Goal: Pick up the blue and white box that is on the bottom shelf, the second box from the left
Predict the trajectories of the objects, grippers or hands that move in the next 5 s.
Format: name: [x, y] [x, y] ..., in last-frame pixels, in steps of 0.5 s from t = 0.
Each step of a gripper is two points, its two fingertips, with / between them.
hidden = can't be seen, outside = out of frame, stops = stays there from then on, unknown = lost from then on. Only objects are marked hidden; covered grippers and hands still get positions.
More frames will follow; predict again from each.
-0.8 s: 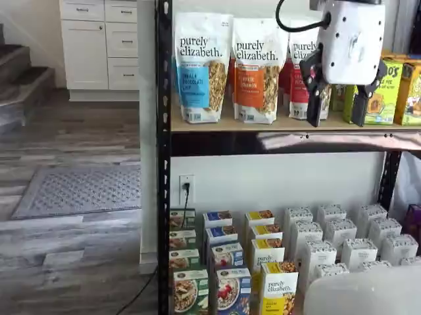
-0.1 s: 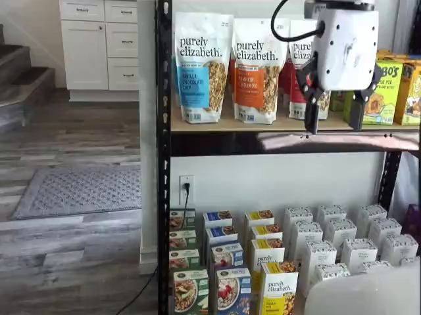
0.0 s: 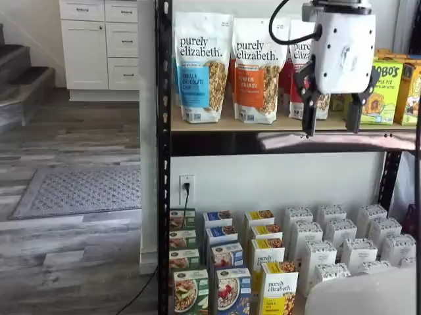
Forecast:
white gripper with black fingers: [309, 135]/[353, 133] [296, 155]/[339, 152] [284, 174]/[325, 172] [274, 195]/[314, 193] [264, 217]/[303, 215] [255, 236]/[292, 235] [246, 250]/[284, 249] [241, 261]/[277, 259] [237, 270]/[271, 267] [235, 274]/[268, 271] [232, 276]/[264, 273]

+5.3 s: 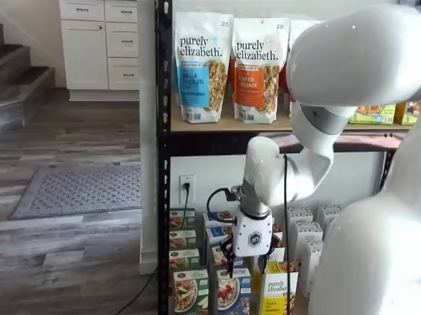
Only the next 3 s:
white gripper with black fingers: [230, 278]/[262, 274] [230, 281]/[262, 277] [231, 284]/[261, 281] [230, 287]/[261, 283] [231, 288]/[261, 284] [230, 290]/[259, 285] [227, 291]/[256, 286]

